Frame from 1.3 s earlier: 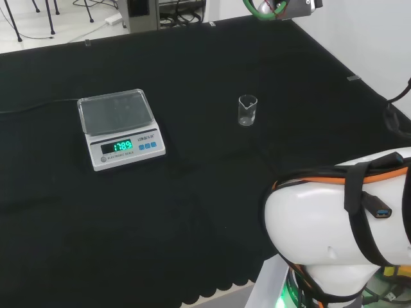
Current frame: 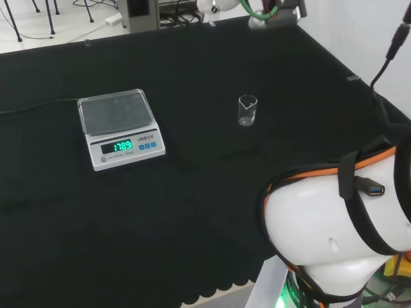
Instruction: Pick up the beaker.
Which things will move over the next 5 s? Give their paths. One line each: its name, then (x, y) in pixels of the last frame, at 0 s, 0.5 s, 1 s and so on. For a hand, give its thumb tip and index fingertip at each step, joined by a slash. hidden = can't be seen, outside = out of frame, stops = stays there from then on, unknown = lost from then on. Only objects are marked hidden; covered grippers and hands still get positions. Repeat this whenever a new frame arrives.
white robot hand: (200, 6)/(205, 0) (205, 27)/(207, 14) (211, 57)/(215, 41) (213, 68)/(217, 47) (214, 73)/(218, 48) (215, 79)/(220, 48) (223, 84)/(227, 55) (230, 89)/(234, 63) (231, 98)/(237, 72) (232, 108)/(240, 82) (236, 115)/(241, 91)

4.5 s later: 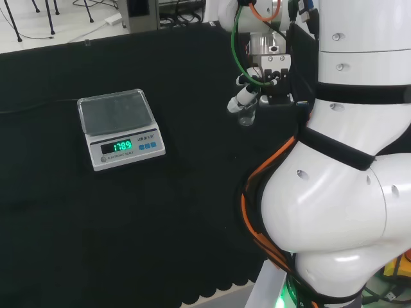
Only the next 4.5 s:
small clear glass beaker: (247, 110) (247, 110) (247, 111) (246, 111) (244, 109) (244, 105) (244, 98) (243, 84) (240, 70) (238, 62)
white robot hand: (232, 108)/(240, 82) (236, 115)/(241, 91) (241, 117)/(242, 98) (243, 118)/(241, 101) (240, 114)/(238, 98) (239, 108)/(237, 94) (239, 100)/(236, 86) (239, 86)/(235, 71) (235, 72)/(231, 57) (232, 64)/(228, 49)

